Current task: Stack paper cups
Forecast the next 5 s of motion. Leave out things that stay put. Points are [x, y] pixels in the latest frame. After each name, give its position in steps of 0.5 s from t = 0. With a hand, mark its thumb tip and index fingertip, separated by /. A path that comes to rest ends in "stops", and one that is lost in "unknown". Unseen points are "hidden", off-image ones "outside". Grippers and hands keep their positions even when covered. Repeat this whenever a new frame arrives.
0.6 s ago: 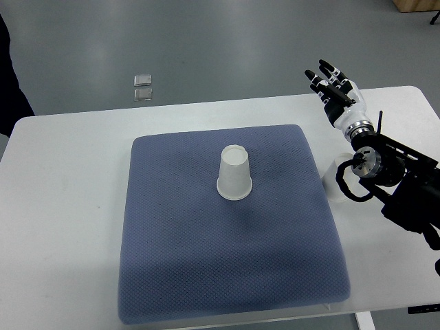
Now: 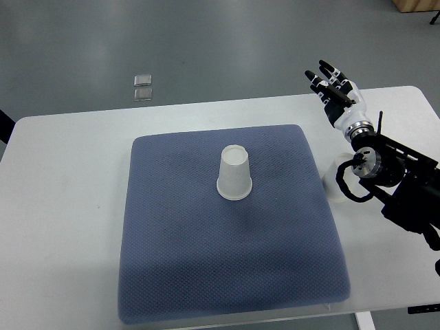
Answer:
five-fingered robot hand: [307, 72]/[321, 62] [323, 60]/[336, 42] [338, 47]/[351, 23] [353, 64]/[358, 37] [367, 125]/[353, 103] [375, 175]/[347, 157] [364, 177]/[337, 161] [359, 190]/[331, 173] [359, 192]/[334, 175] [356, 190]/[334, 176] [353, 186]/[333, 171]

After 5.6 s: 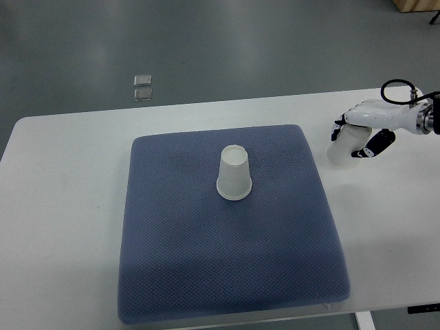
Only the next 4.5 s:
white paper cup: [348, 146] [309, 115] [261, 114] [243, 135] [241, 142] [237, 160] [234, 170] stops
five-fingered robot hand: [353, 155]/[333, 140] [317, 124]/[293, 109] [270, 122]/[243, 111] [252, 143]/[225, 133] [251, 151]/[223, 139] [255, 151]/[223, 139] [273, 133]/[242, 115] [297, 68]/[289, 40] [315, 28]/[328, 10] [316, 51]/[330, 39]

